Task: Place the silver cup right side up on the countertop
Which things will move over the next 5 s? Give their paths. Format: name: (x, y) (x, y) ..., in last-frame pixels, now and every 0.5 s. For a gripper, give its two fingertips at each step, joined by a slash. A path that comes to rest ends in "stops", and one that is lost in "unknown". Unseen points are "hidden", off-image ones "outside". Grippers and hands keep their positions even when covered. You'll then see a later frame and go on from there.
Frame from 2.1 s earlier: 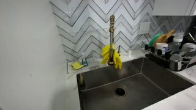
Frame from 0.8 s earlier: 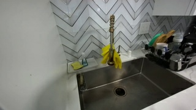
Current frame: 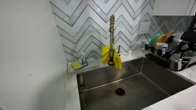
gripper: outside/(182, 58) (191, 62)/(173, 56) (187, 63)/(169, 58) (185, 62)/(168, 57) (185, 62)/(168, 57) (184, 63)/(168, 59) (181, 63)/(170, 60) (181, 61)/(170, 58) (182, 59)/(171, 55) (183, 59)/(170, 56) (186, 61)/(169, 56)

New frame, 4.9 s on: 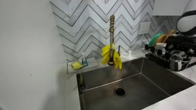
silver metal cup: (175, 62) (175, 62) (175, 63) (175, 63) (175, 63) (175, 60) (176, 57) (176, 55) (177, 58) (178, 62) (179, 63)
gripper: (185, 60)/(169, 56) (187, 63)/(170, 58) (185, 65)/(169, 61) (181, 65)/(169, 62) (181, 65)/(169, 62) (181, 61)/(170, 58) (182, 58)/(171, 55) (184, 56)/(172, 53) (184, 59)/(172, 56) (185, 63)/(173, 60) (190, 64)/(172, 60)

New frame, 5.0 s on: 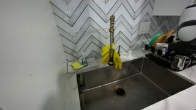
silver metal cup: (179, 63) (179, 62) (180, 59) (182, 56) (184, 53) (189, 50) (194, 48) hidden hidden hidden hidden
gripper: (190, 64)/(172, 60) (185, 63)/(172, 61) (185, 62)/(173, 60) (188, 57)/(176, 55) (192, 52)/(179, 50) outside/(186, 48) outside/(190, 47) outside outside outside outside

